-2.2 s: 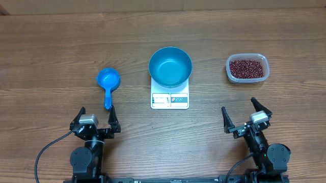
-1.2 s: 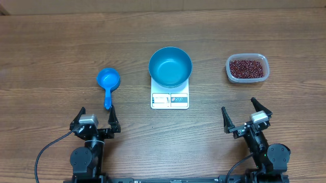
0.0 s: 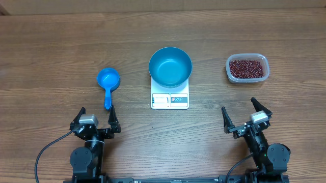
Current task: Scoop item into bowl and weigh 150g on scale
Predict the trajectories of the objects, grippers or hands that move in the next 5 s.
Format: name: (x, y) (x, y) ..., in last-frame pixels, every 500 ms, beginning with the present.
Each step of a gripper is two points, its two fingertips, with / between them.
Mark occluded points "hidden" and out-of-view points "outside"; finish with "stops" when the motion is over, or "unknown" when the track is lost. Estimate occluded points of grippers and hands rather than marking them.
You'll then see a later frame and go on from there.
robot's left gripper: (85, 108)/(112, 106) (85, 108)/(112, 106) (86, 108)/(113, 106) (81, 104)/(110, 104) (79, 88)/(109, 88) (84, 80)/(112, 80) (87, 81)/(114, 81) (86, 80)/(113, 79) (90, 79)/(115, 79) (92, 73)/(117, 72) (86, 77)/(110, 74)

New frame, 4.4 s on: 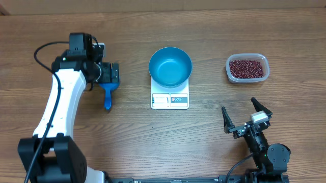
blue measuring scoop: (108, 85) (108, 85) (108, 85) (108, 85) (108, 85) (108, 85) (108, 85) (108, 85) (108, 82) (108, 67) (114, 59)
robot's left gripper: (93, 75)/(117, 74) (87, 77)/(110, 74) (85, 76)/(109, 74) (88, 77)/(110, 75) (90, 80)/(112, 78) (90, 79)/(112, 77) (92, 83)/(114, 81) (100, 82)/(106, 81) (103, 82)/(103, 82) (101, 58)/(101, 58) (103, 61)/(103, 61)

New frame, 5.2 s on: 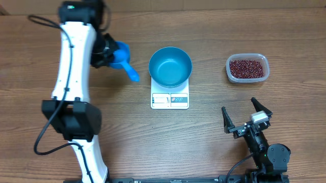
blue measuring scoop: (121, 59) (160, 63) (174, 63) (181, 61) (182, 58) (182, 55) (183, 53) (184, 55) (188, 58) (192, 61) (195, 63)
robot's left gripper: (112, 64)/(113, 64) (148, 67)/(148, 67) (165, 68)/(165, 68) (167, 67)/(167, 67) (168, 66)/(168, 65) (168, 63)/(168, 63) (168, 67)/(169, 66) (172, 70)/(172, 70) (178, 73)/(179, 73) (180, 74)/(180, 74) (183, 76)/(183, 76)
robot's right gripper: (224, 107)/(251, 98) (224, 107)/(251, 98) (224, 107)/(252, 98) (227, 104)/(253, 98) (235, 96)/(260, 91) (208, 90)/(219, 81) (211, 67)/(215, 74) (207, 58)/(211, 67) (206, 57)/(210, 66) stops

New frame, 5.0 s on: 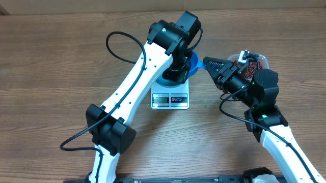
blue measuring scoop: (195, 63) (194, 63) (194, 63) (194, 63) (194, 63) (194, 63) (194, 63) (194, 64) (201, 59) (213, 58) (226, 63)
robot's left gripper: (183, 76)/(183, 76) (182, 76)/(182, 75) (182, 76)/(182, 75) (182, 76)/(182, 75) (182, 75)/(182, 75) (182, 75)/(182, 74) (179, 81)/(185, 68) (178, 84)/(191, 60) (161, 66)/(184, 44) (147, 64)/(179, 63) (149, 58)/(180, 62)
robot's right gripper: (205, 60)/(208, 65) (206, 60)/(208, 63) (207, 61)/(208, 62) (208, 61)/(208, 62) (207, 62)/(208, 62) (207, 62)/(207, 63) (206, 63)/(206, 63) (206, 63)/(206, 63) (213, 60)/(213, 60) (227, 57)/(227, 57) (229, 61)/(229, 61)

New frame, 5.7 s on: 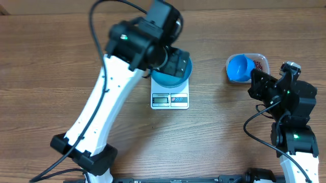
robot's left gripper: (154, 61)/(183, 68) (183, 82)/(183, 82) (177, 84)/(177, 84) (170, 101)/(170, 101) (173, 105)/(173, 105) (177, 96)/(177, 96) (176, 95)/(176, 95) (177, 97)/(177, 97) (173, 99)/(173, 99) stops

